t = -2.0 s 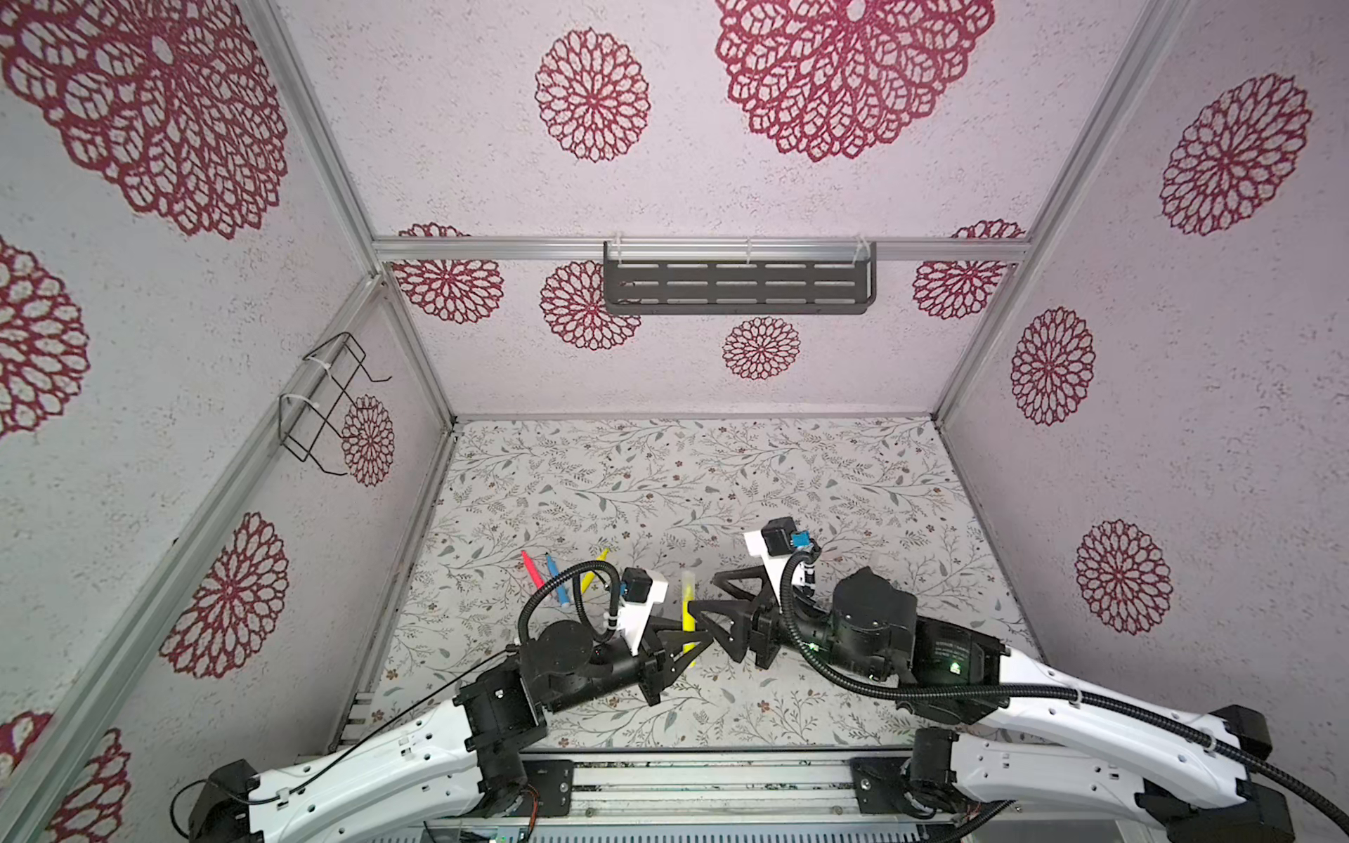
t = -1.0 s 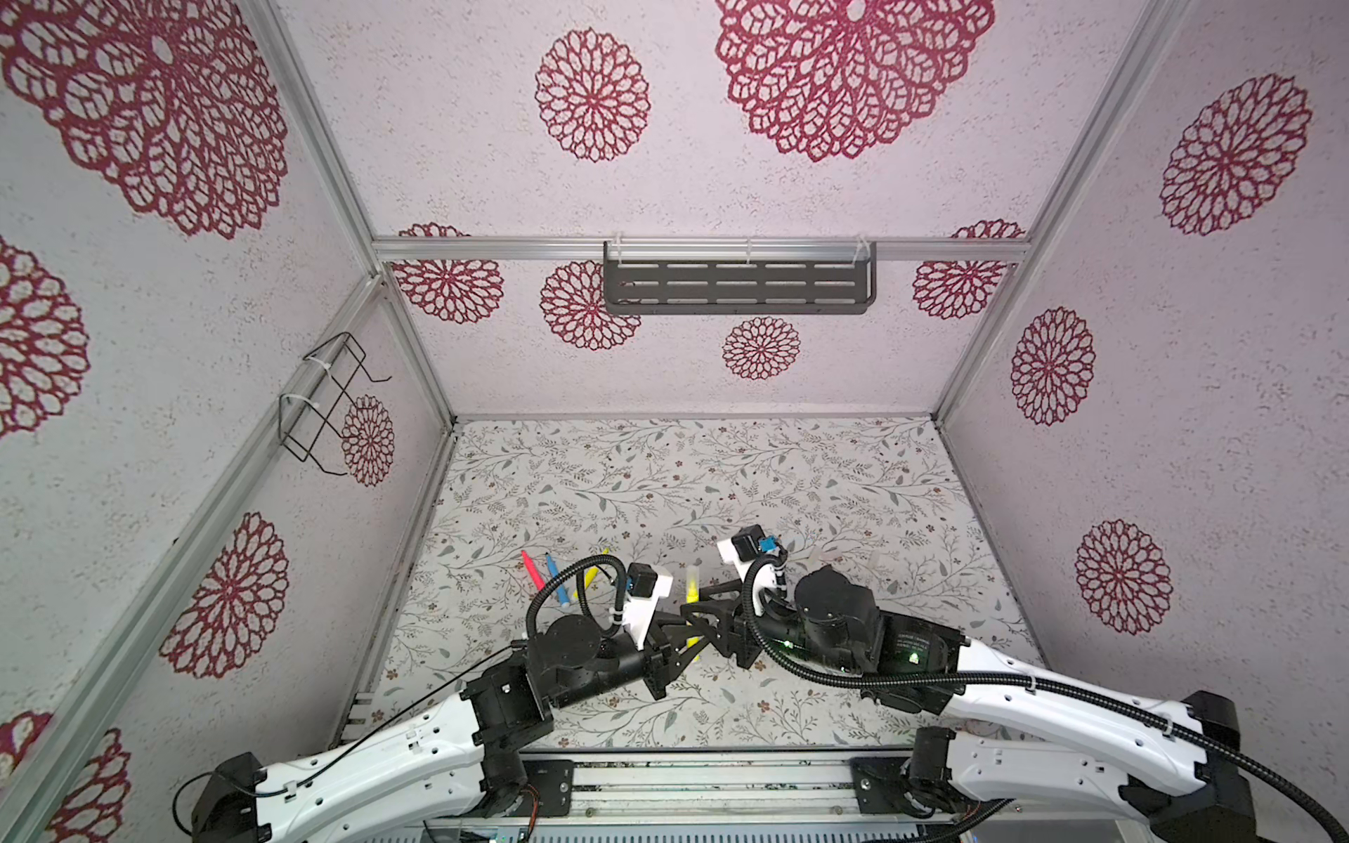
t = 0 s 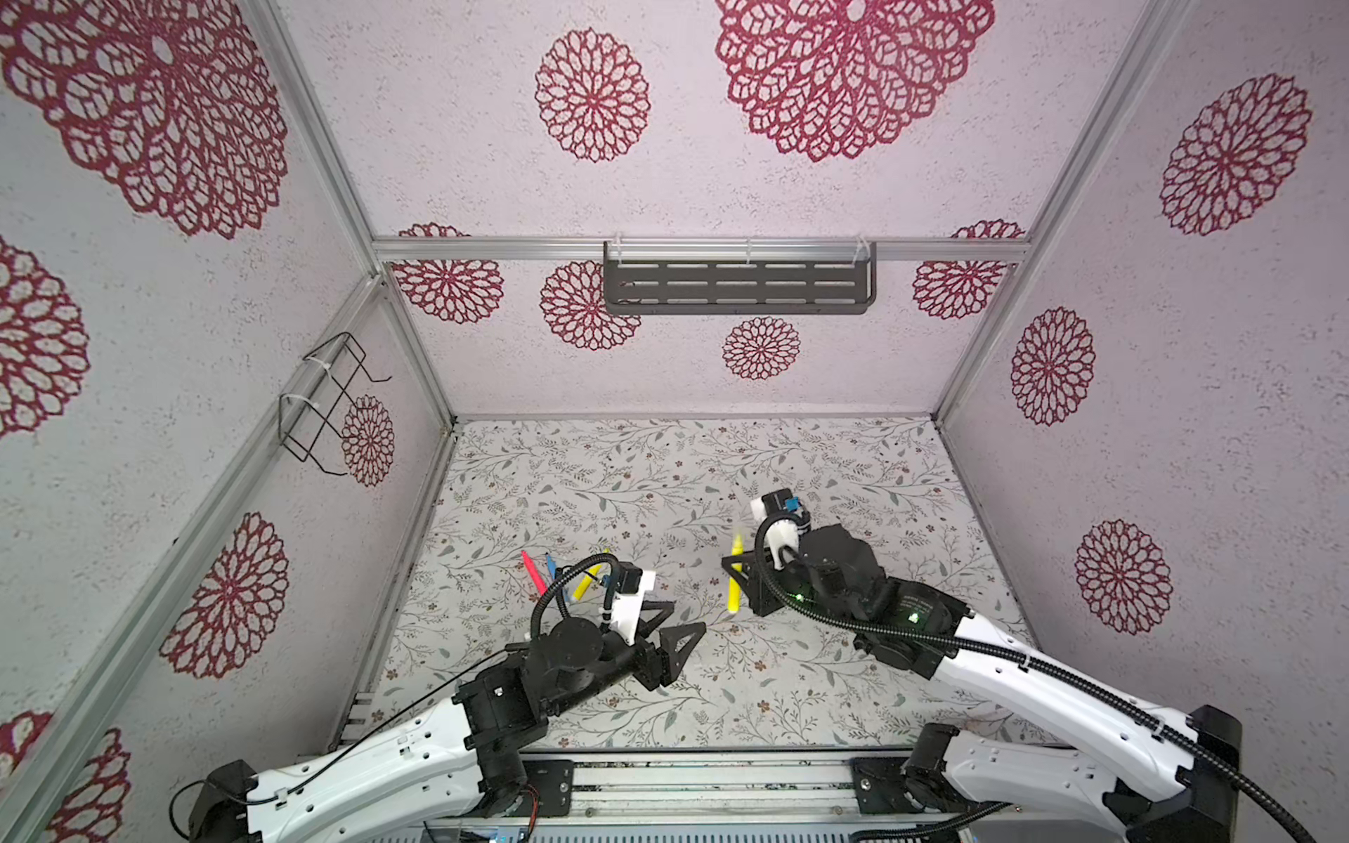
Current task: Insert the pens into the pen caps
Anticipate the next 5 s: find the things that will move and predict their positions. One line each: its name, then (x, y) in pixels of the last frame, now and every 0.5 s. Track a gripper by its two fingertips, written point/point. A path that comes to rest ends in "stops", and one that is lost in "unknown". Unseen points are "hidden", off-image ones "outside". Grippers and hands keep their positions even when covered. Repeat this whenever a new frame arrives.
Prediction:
yellow highlighter pen: (736, 571) (815, 531) (854, 511) (858, 501) (858, 510) (861, 515) (862, 516) (862, 516) (862, 516) hidden hidden
left gripper: (674, 605)/(706, 628) (657, 607)/(693, 623) (645, 607)/(681, 622) (635, 608)/(671, 622) (628, 611)/(663, 624) (618, 611)/(652, 622) (615, 601)/(653, 612) (602, 582)/(629, 593) (587, 565)/(605, 577) stops
right gripper: (729, 556)/(721, 563) (812, 511)/(808, 519) (849, 494)/(849, 502) (853, 485)/(862, 489) (848, 495)/(862, 498) (834, 501)/(874, 498) (829, 468)/(843, 479) (808, 483)/(808, 499) (788, 507)/(781, 525) (787, 516)/(778, 529) (786, 521)/(776, 531)

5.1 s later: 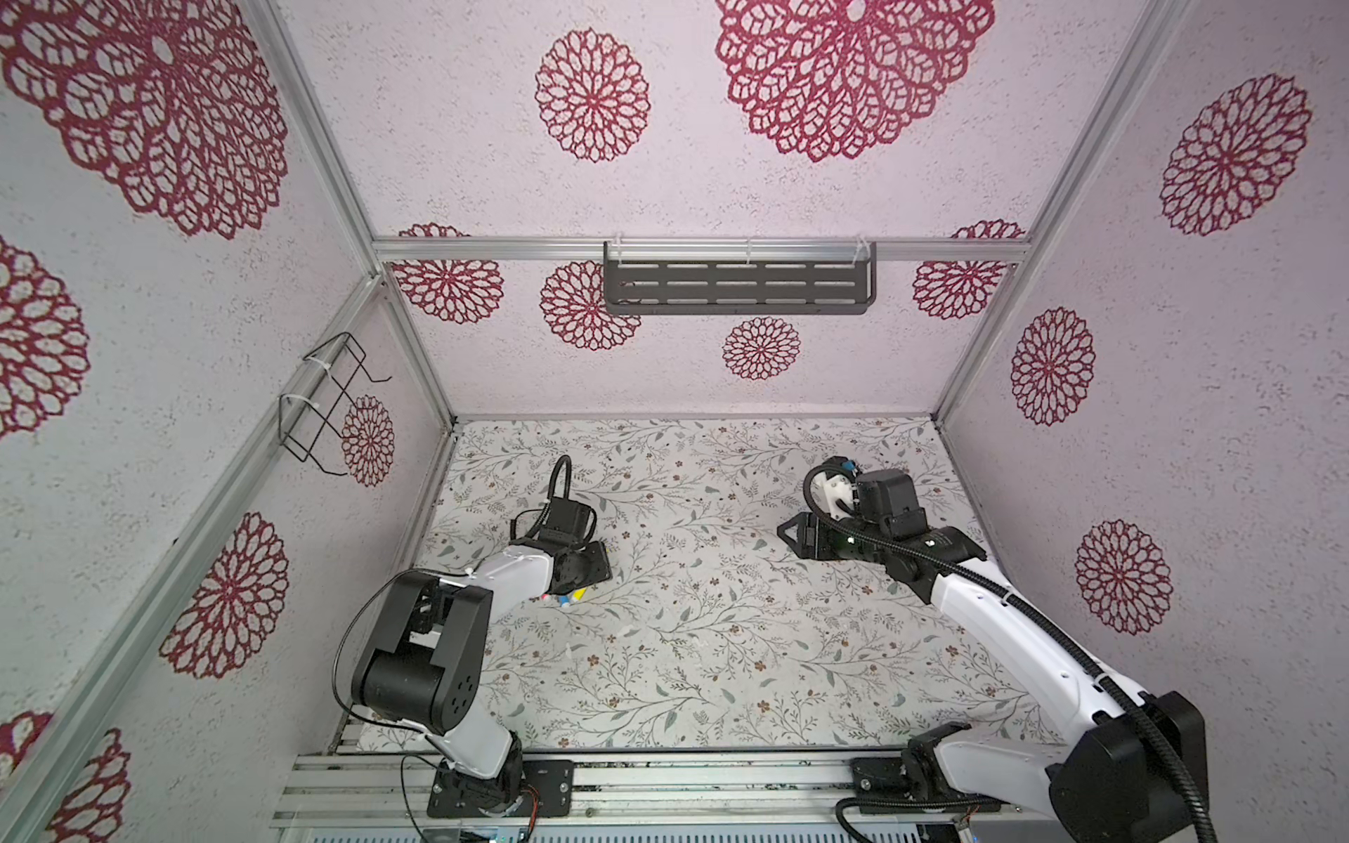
yellow highlighter pen: (592, 573) (599, 580) hidden hidden hidden (643, 573) (655, 570) (665, 574) (670, 579) stops
left gripper: (584, 571)/(611, 575) (597, 584)/(620, 586) (603, 594)/(615, 599) (607, 601)/(618, 605) (626, 607)/(634, 611) (637, 599)/(647, 603) (649, 597)/(659, 603) (658, 604)/(669, 608) (664, 611)/(672, 617) stops
right gripper: (786, 521)/(776, 531) (786, 527)/(778, 535) (788, 529)/(782, 537) (793, 531)/(786, 540) (797, 529)/(790, 537) (752, 556)/(746, 565) (713, 567)/(706, 576) (684, 571)/(678, 580) (661, 571)/(655, 580) stops

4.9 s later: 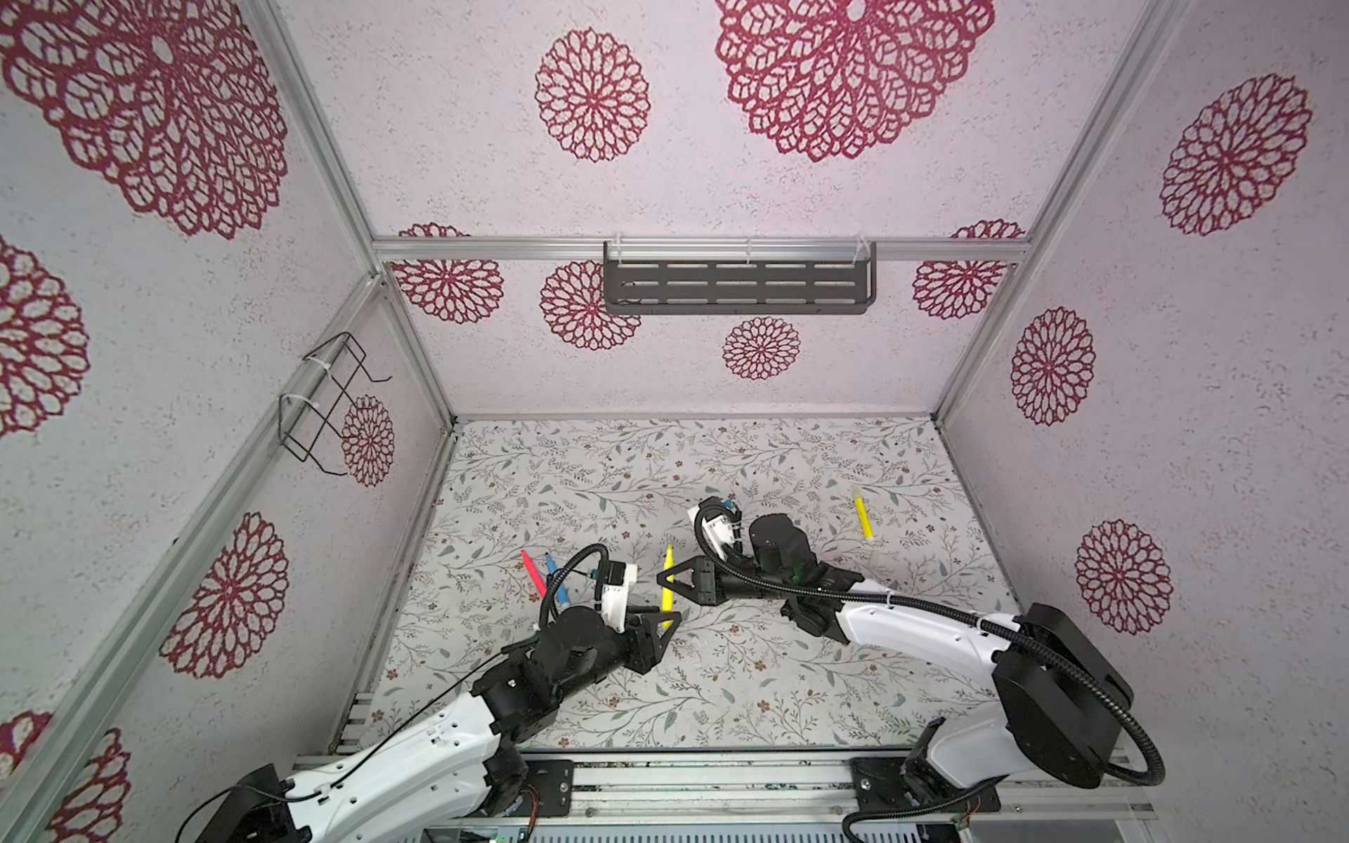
yellow highlighter pen: (666, 588) (664, 591) (662, 594) (659, 594) (655, 592) (655, 597) (655, 599) (651, 601) (644, 605) stops
right gripper: (660, 571)/(655, 580) (658, 578)/(653, 586) (656, 584)/(650, 593) (660, 583)/(654, 591) (668, 577)/(662, 586) (760, 564)/(755, 571) (799, 552)/(796, 558) (799, 545)/(799, 552) stops

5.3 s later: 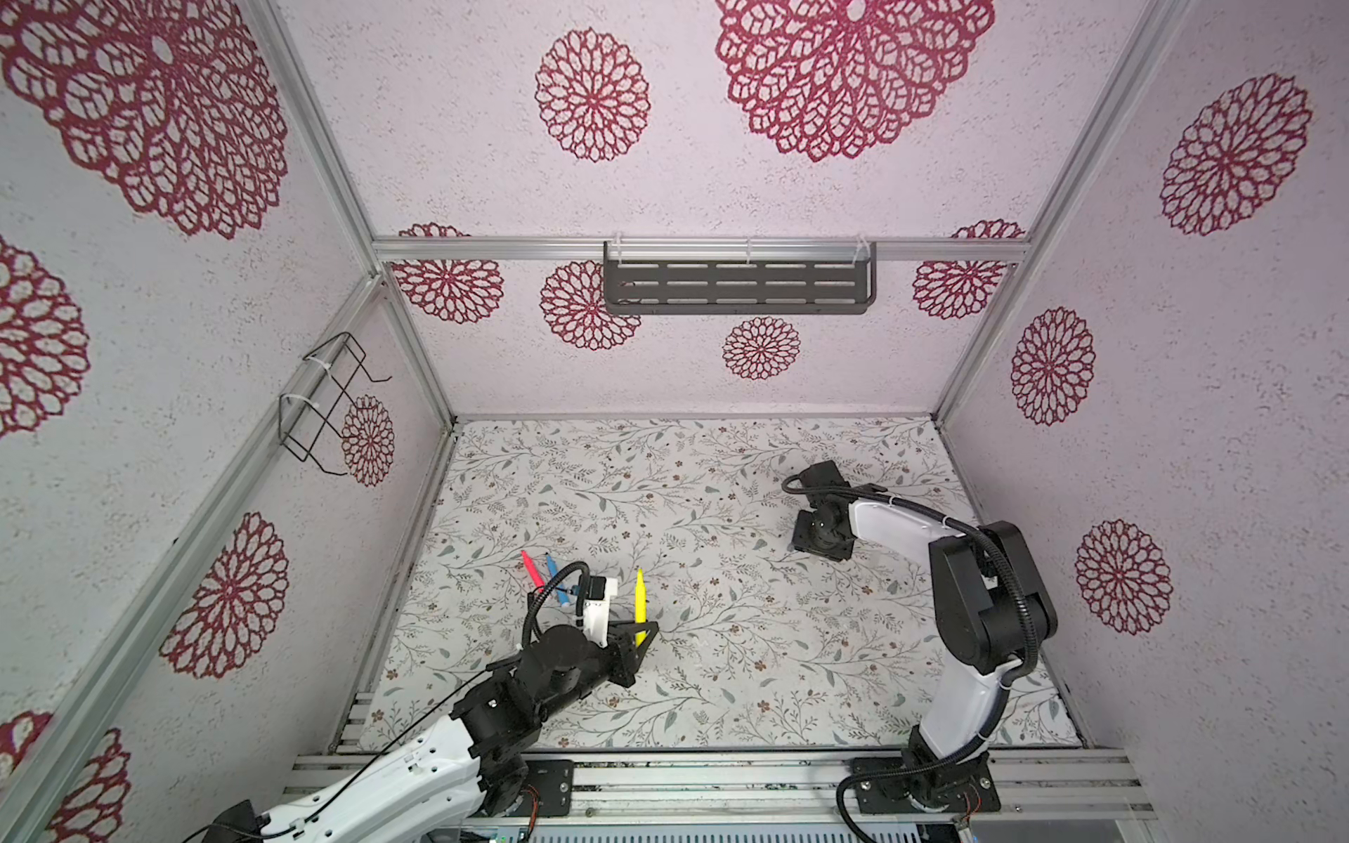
right gripper: (797, 542)/(801, 548) (797, 542)/(801, 548) (796, 542)/(800, 549) (794, 545)/(798, 552) (786, 547)/(787, 555) (759, 535)/(754, 542) (760, 546)/(753, 557) (766, 535)/(760, 544) (814, 541)/(813, 550) (817, 566)/(818, 577) (816, 574)/(820, 584)

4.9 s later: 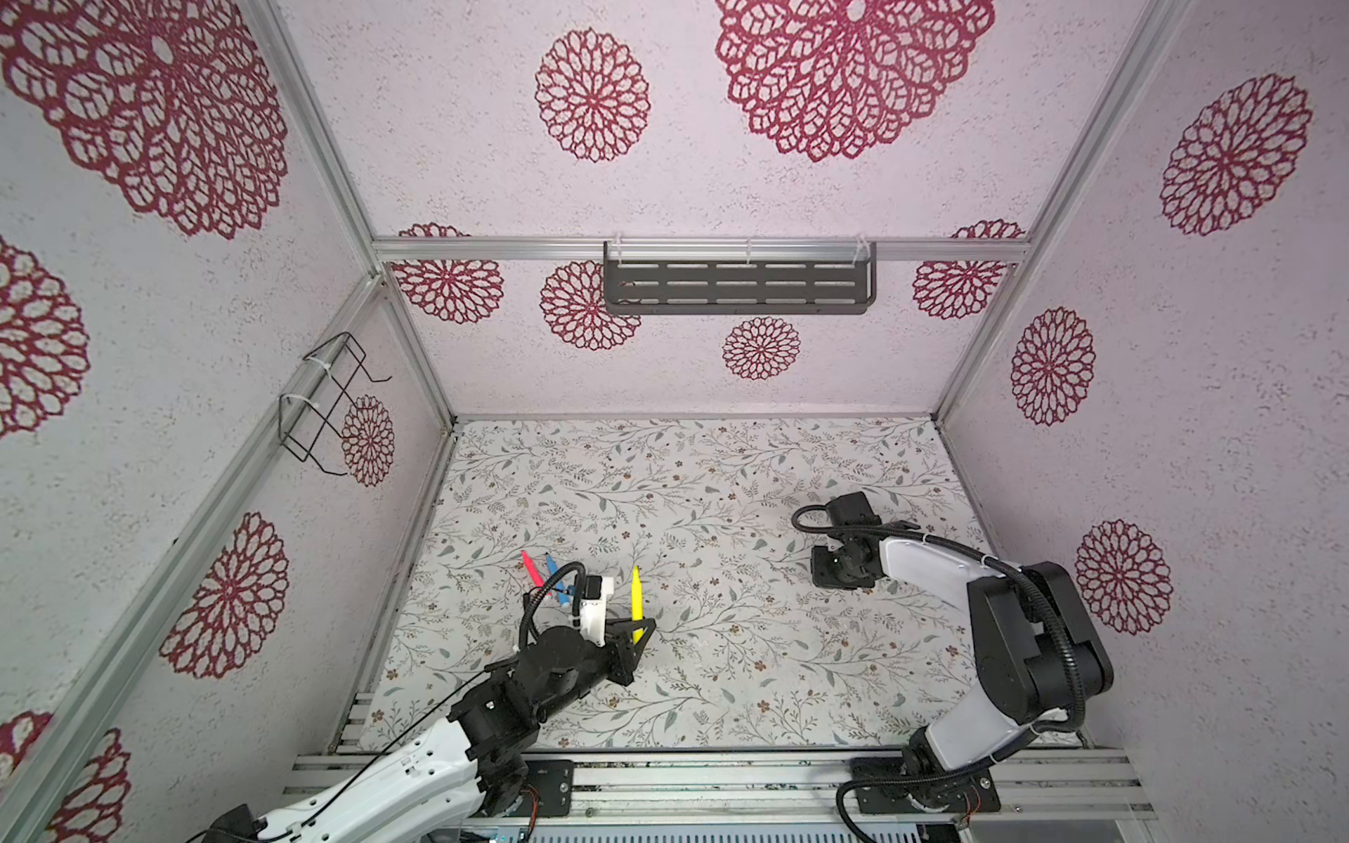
yellow highlighter pen: (637, 605) (637, 605) (634, 605) (626, 607) (626, 609) (626, 609) (626, 611) (674, 609) (714, 608) stops
left gripper: (647, 617)/(655, 624) (647, 620)/(655, 626) (645, 620)/(653, 626) (639, 620)/(647, 626) (637, 622)/(645, 628) (637, 622)/(645, 628) (637, 624)/(645, 630) (683, 624)/(693, 631) (723, 625)/(733, 634) stops
right gripper: (816, 573)/(820, 584) (816, 575)/(822, 584) (862, 540)/(864, 548) (873, 550)/(879, 556) (866, 552)/(873, 558) (862, 548)/(868, 554) (812, 527)/(807, 535) (782, 528)/(776, 540) (756, 530)/(747, 545) (742, 537)/(734, 551) (734, 542)/(726, 557)

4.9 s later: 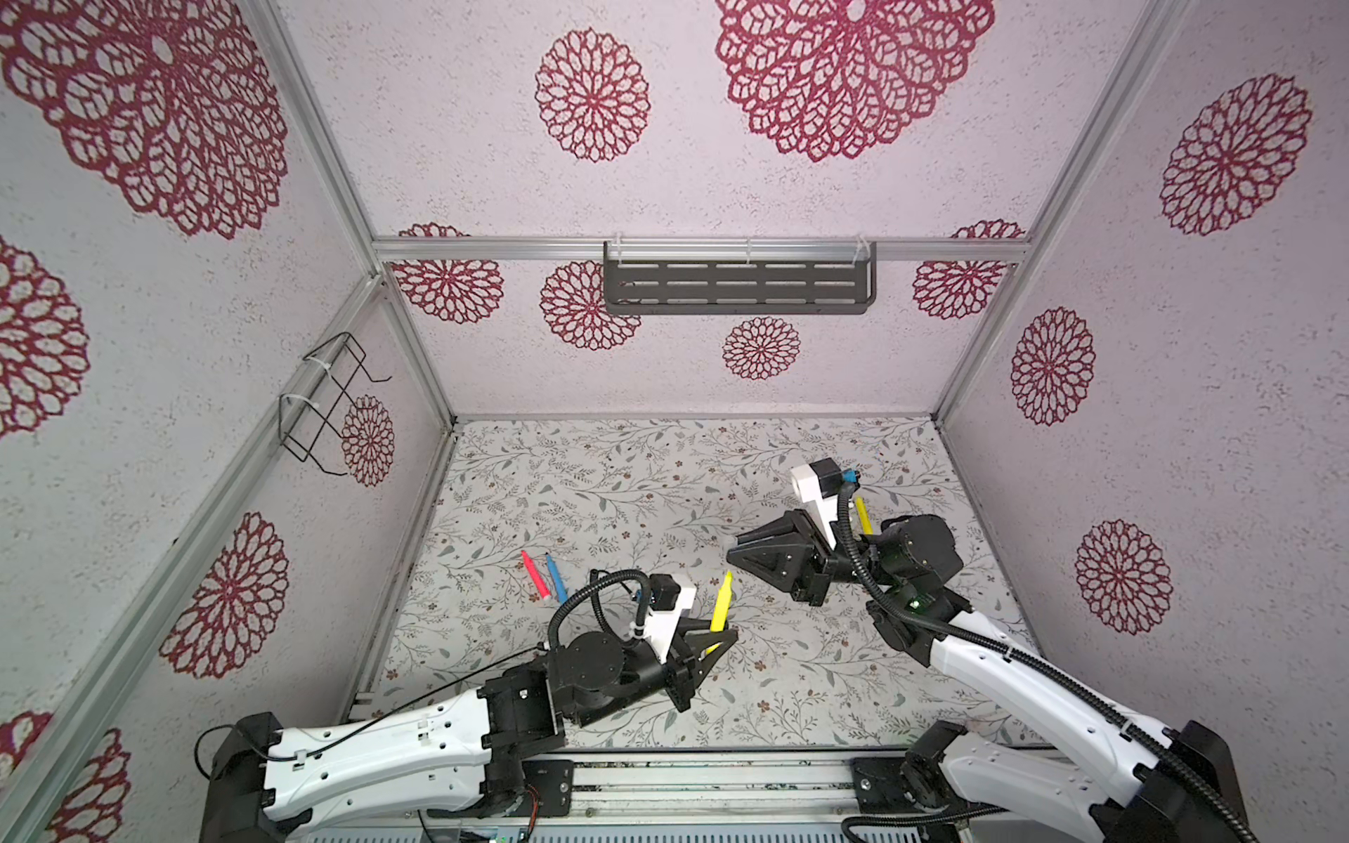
clear pen cap: (731, 554) (733, 556) (733, 556) (728, 565) (723, 567) (722, 567) (721, 563) (731, 564) (735, 566) (742, 575) (736, 586)
right gripper: (733, 542)/(725, 556) (736, 544)/(727, 558) (738, 544)/(729, 558) (731, 556)/(722, 569) (728, 557)/(717, 572) (735, 552)/(728, 577) (750, 535)/(752, 583) (717, 514)/(709, 552) (706, 527)/(699, 549) (713, 546)/(708, 562) (709, 556)/(703, 569)

